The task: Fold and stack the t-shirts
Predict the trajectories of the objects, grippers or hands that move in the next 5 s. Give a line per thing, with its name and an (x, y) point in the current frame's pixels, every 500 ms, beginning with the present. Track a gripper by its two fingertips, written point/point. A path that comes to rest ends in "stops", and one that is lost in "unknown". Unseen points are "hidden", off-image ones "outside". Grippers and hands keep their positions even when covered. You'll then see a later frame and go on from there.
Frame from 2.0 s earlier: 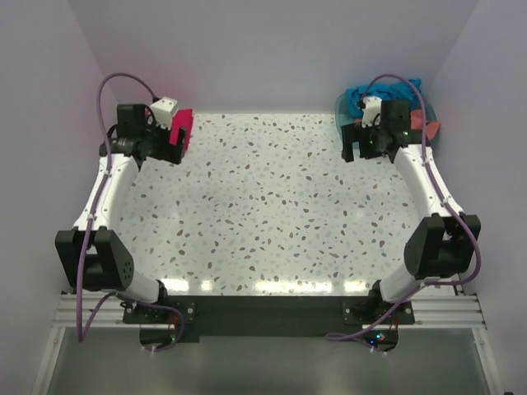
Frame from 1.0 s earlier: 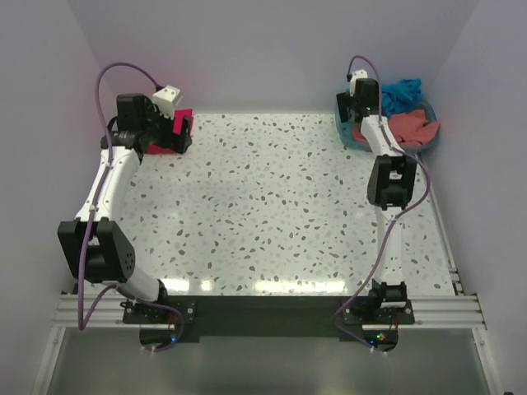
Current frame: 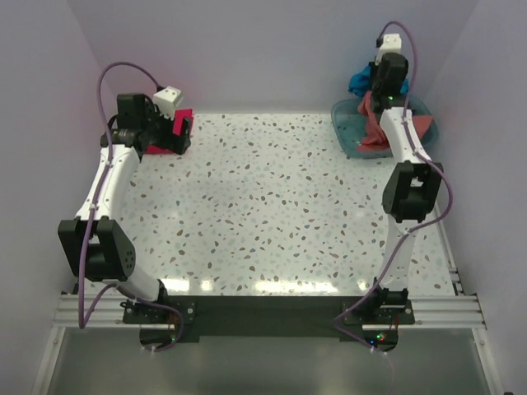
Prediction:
blue t-shirt: (378, 84) (367, 99) (364, 104) (362, 105) (364, 106) (372, 101) (376, 56) (343, 58) (274, 188) stops
salmon pink t-shirt: (389, 127) (365, 133) (365, 136) (366, 137) (366, 137) (366, 134) (366, 134) (366, 134) (367, 134) (367, 131) (366, 123)
robot's left gripper: (164, 132)/(190, 143) (164, 134)/(190, 145) (164, 135)/(190, 147) (165, 139)/(191, 150) (165, 139)/(191, 150) (165, 138)/(190, 149) (165, 137)/(190, 148) (166, 122)/(192, 134) (177, 139)/(199, 152) (185, 154)/(204, 168) (209, 182)/(225, 193)
robot's right gripper: (381, 75)/(381, 75) (380, 95)/(381, 95) (371, 99)/(397, 96) (339, 107)/(363, 103) (348, 120)/(356, 118) (363, 95)/(369, 94) (385, 42)/(393, 42) (355, 32)/(364, 30) (322, 151)/(327, 149) (344, 154)/(345, 154) (327, 166)/(342, 159)

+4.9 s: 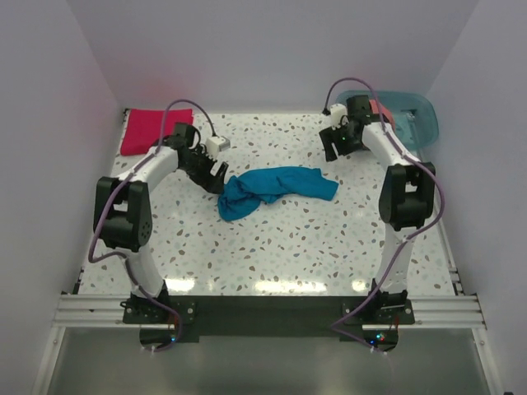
blue t-shirt: (274, 188) (274, 188) (274, 188) (274, 188) (267, 179) (270, 150) (266, 186) stops
robot's left gripper: (208, 181)/(224, 192) (216, 187)/(230, 194) (205, 176)/(219, 180) (216, 185)/(224, 187) (210, 159)/(211, 159) (190, 127)/(190, 127) (191, 206)/(198, 219) (201, 215)/(203, 231) (205, 224)/(206, 234) (205, 227)/(206, 228) (206, 228)/(206, 229)
robot's right gripper: (327, 160)/(343, 153) (326, 185)/(339, 180) (331, 185)/(331, 185) (331, 188)/(331, 188) (334, 164)/(334, 164) (358, 115)/(358, 115) (345, 194)/(345, 194) (345, 201)/(345, 201) (344, 208)/(344, 208) (342, 223)/(348, 215) (337, 234)/(340, 225)

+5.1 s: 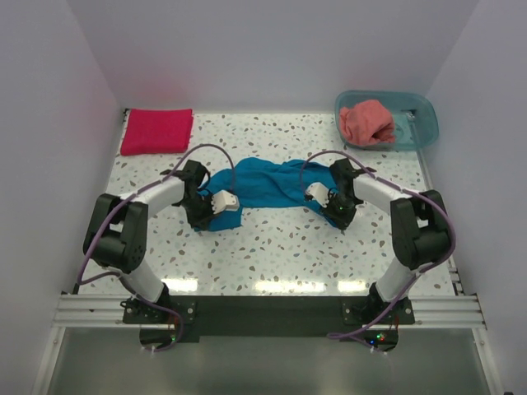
blue t-shirt: (268, 189) (262, 153) (258, 121) (254, 91) (259, 102) (259, 99) (259, 98) (264, 174) (267, 189) (268, 192) (268, 193)
robot's left gripper: (205, 228)/(205, 229) (179, 127)/(180, 128) (151, 54)/(152, 55) (113, 40)/(115, 40) (140, 38)/(142, 39) outside (174, 128)/(175, 129) (195, 220)/(195, 221) (202, 248)/(197, 264) (226, 244)/(225, 248) (238, 259)/(237, 261)
robot's right gripper: (340, 229)/(341, 226) (350, 139)/(350, 139) (382, 49)/(382, 49) (413, 23)/(413, 23) (382, 39)/(382, 39) outside (349, 119)/(349, 119) (350, 199)/(350, 199) (360, 254)/(360, 233) (348, 226)/(351, 222) (351, 224)/(353, 220)

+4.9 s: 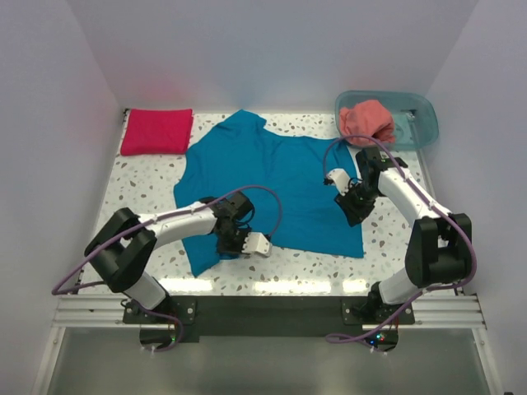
blue t-shirt: (268, 192) (268, 199) (267, 205) (266, 210) (264, 216) (264, 218) (263, 226) stops
robot's left gripper: (234, 254)/(233, 256) (237, 205)/(237, 211) (199, 220)/(201, 225) (190, 246)/(192, 252) (200, 217)/(202, 225) (198, 230)/(201, 236) (194, 242)/(196, 250) (207, 152)/(214, 161) (202, 144)/(210, 151) (201, 147)/(209, 153) (200, 137)/(210, 144)
robot's right gripper: (350, 225)/(353, 221) (350, 218)/(353, 214) (352, 227)/(355, 224) (355, 246)/(357, 242) (346, 205)/(349, 202) (351, 227)/(354, 224) (352, 232)/(356, 228) (347, 165)/(357, 162) (345, 168)/(355, 168) (344, 161)/(353, 161) (345, 159)/(345, 159)

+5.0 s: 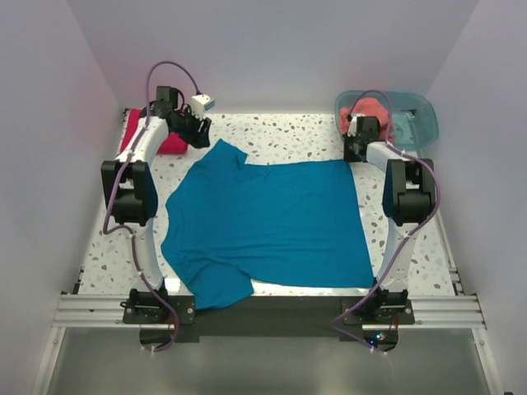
blue t-shirt: (263, 226) (263, 226) (263, 226) (263, 224) (263, 220) (263, 224) (263, 239) stops
robot's left gripper: (200, 138)/(210, 145) (201, 146)/(211, 153) (212, 150)/(217, 154) (215, 144)/(215, 145) (206, 136)/(206, 136) (200, 157)/(200, 157) (196, 194)/(196, 194) (196, 222)/(197, 223) (203, 188)/(210, 199) (211, 195)/(218, 203) (215, 201)/(217, 204)
robot's right gripper: (345, 159)/(345, 159) (345, 163)/(345, 163) (346, 165)/(346, 165) (346, 159)/(346, 159) (351, 147)/(351, 147) (359, 156)/(359, 156) (356, 182)/(356, 182) (356, 197)/(356, 197) (355, 197)/(362, 191) (354, 196)/(359, 192) (354, 198)/(359, 194)

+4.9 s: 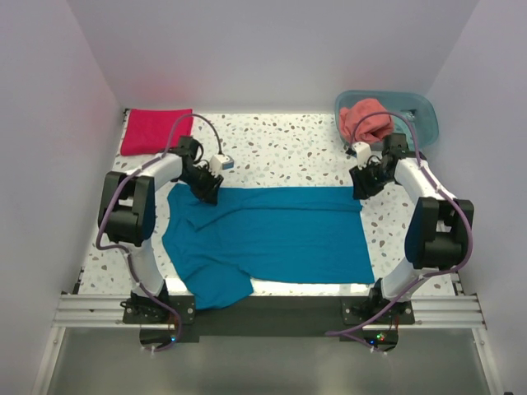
robot's left gripper: (214, 200)/(217, 204) (220, 206)/(221, 206) (240, 236)/(240, 240) (226, 204)/(230, 211) (245, 193)/(251, 201) (258, 202)/(262, 210) (260, 210)/(260, 210) (259, 218)/(259, 218) (257, 206)/(258, 210) (242, 207)/(246, 215) (188, 204)/(194, 210)
robot's right gripper: (354, 197)/(359, 194) (353, 199)/(358, 196) (353, 200)/(358, 197) (346, 200)/(351, 196) (341, 200)/(347, 196) (342, 204)/(347, 200) (345, 208)/(347, 206) (348, 221)/(351, 217) (344, 202)/(347, 199) (344, 206)/(348, 203) (337, 205)/(341, 202)

